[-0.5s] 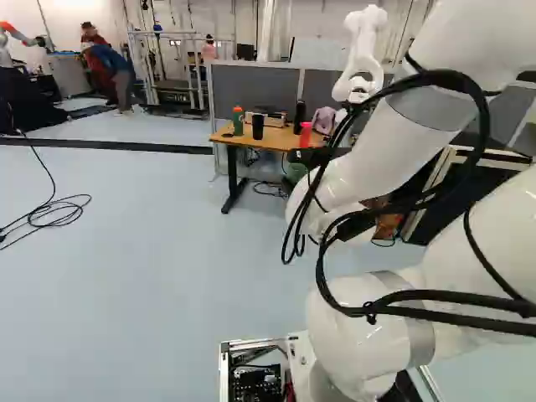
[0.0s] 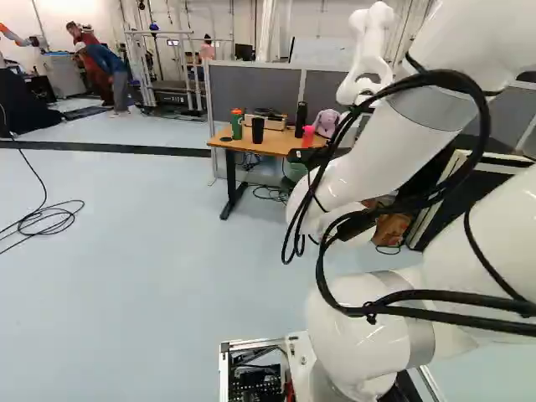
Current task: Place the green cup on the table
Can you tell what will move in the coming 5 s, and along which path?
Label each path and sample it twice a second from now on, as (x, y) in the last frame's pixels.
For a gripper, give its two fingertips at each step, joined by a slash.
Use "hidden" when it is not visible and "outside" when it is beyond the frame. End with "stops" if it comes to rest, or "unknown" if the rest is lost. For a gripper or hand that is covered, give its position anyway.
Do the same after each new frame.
black robot gripper: (285, 179)/(312, 182) (285, 179)/(312, 182) (285, 179)/(312, 182) (285, 179)/(312, 182) (284, 171)/(310, 174) (284, 163)/(309, 166) (283, 157)/(307, 159) (284, 157)/(307, 160) (286, 159)/(307, 162) stops

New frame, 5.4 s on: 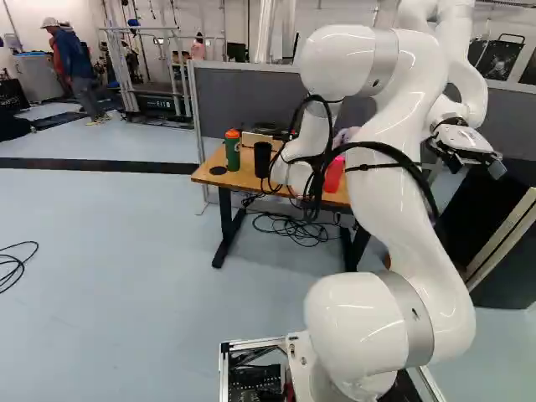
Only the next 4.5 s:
black robot gripper: (281, 162)/(313, 165) (281, 160)/(313, 163) (280, 158)/(314, 162) (280, 158)/(315, 161) (279, 160)/(315, 163) (278, 163)/(315, 166) (277, 166)/(316, 169) (277, 173)/(317, 176) (276, 180)/(319, 183) (276, 182)/(320, 186)

